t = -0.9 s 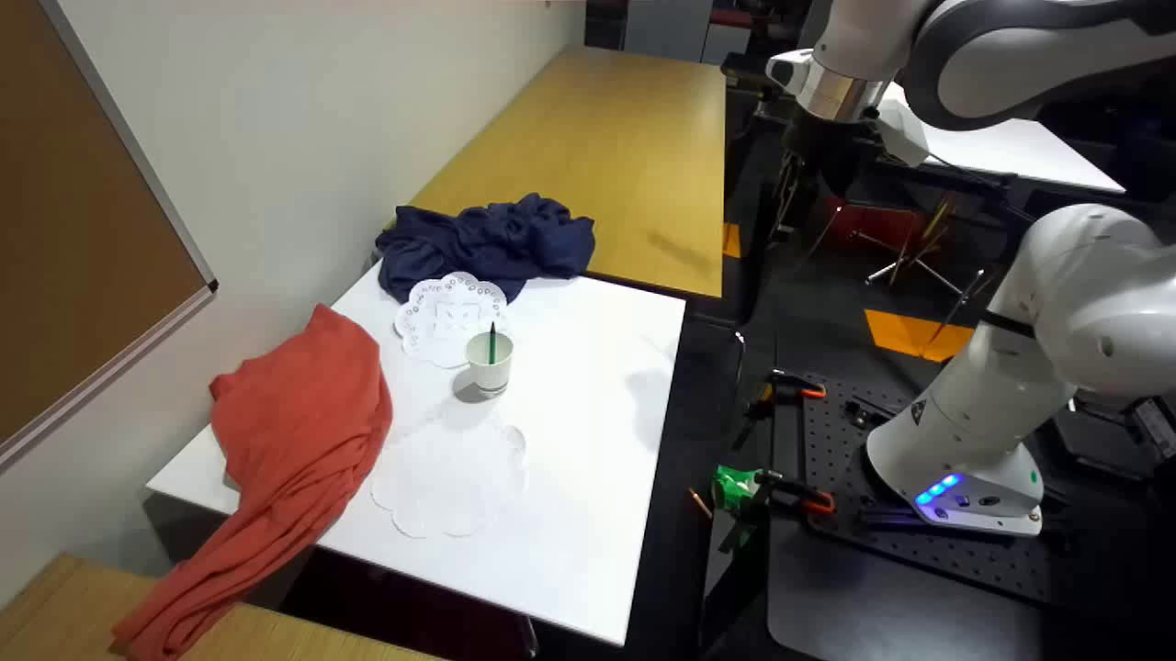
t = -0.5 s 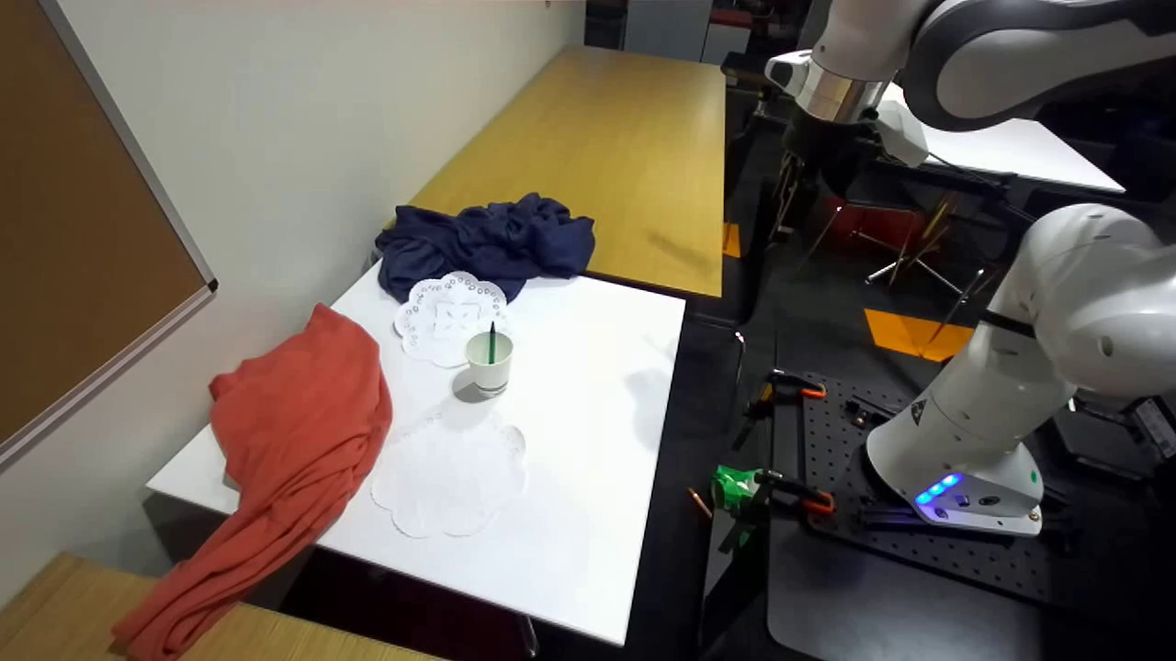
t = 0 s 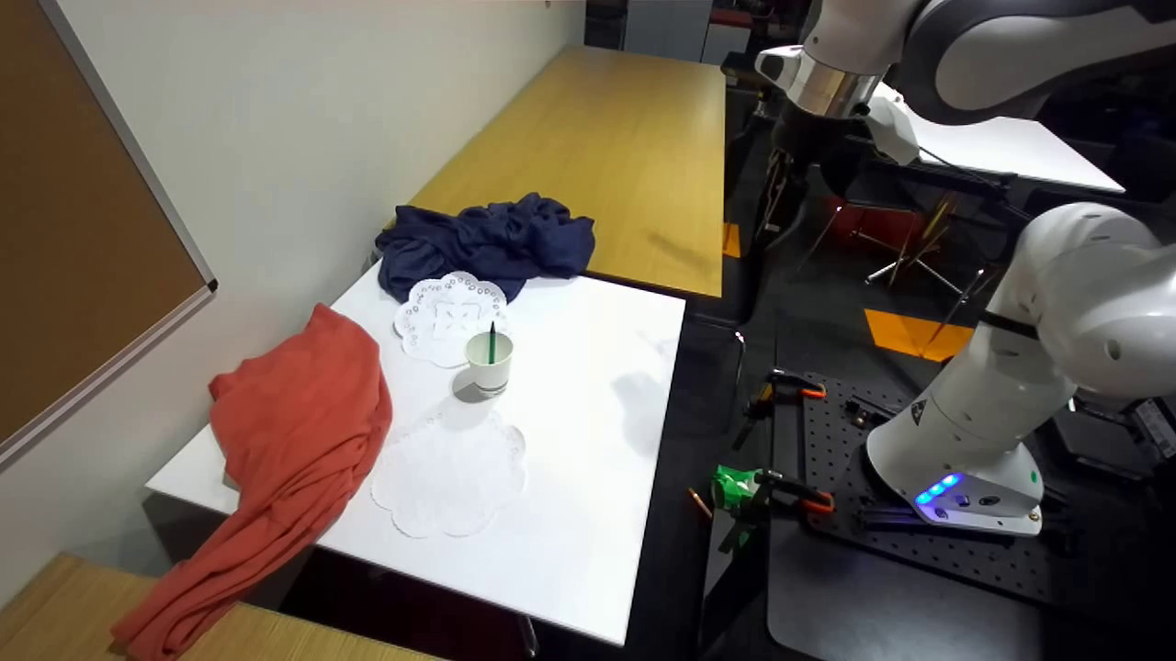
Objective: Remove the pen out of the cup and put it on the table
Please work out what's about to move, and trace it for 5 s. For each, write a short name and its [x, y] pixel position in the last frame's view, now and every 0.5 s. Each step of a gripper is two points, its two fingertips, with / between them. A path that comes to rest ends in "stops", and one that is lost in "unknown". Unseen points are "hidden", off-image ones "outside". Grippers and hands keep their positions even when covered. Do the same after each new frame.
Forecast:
gripper: [762, 201]/[762, 238] [718, 216]/[712, 252] [666, 236]/[644, 271] [605, 247]/[568, 273] [562, 276]/[515, 297] [540, 305]/[489, 323] [527, 308]/[478, 322] [521, 315]/[473, 329] [504, 327]/[474, 334] [501, 335]/[478, 341] [495, 340]/[481, 343]

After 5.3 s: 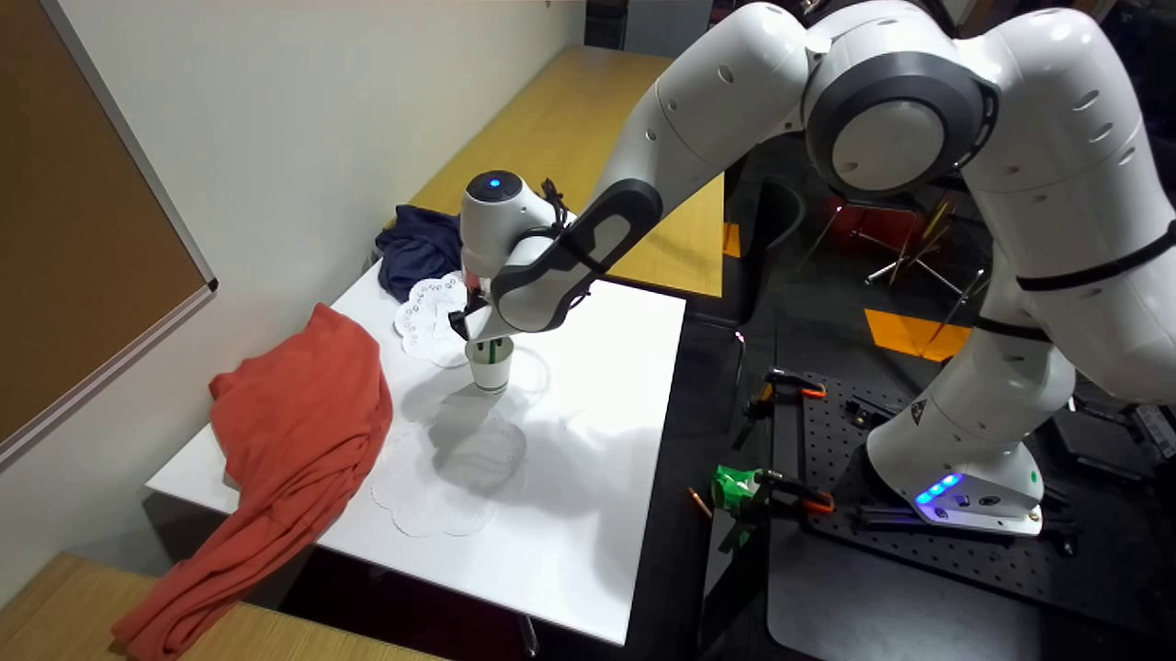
green pen: [493, 351] [493, 351] [491, 351] [489, 352] [496, 334] [506, 307] [528, 295] [557, 304] [574, 336] [577, 347] [580, 359]
gripper: [496, 340]/[480, 344] [499, 342]/[483, 346] [502, 342]/[485, 347] [492, 343]/[486, 345] [485, 326]/[479, 328] [496, 286]/[490, 287] [529, 266]/[523, 267] [554, 280]/[549, 282] [571, 317]/[566, 319] [576, 333]/[570, 336] [578, 319]/[550, 331]

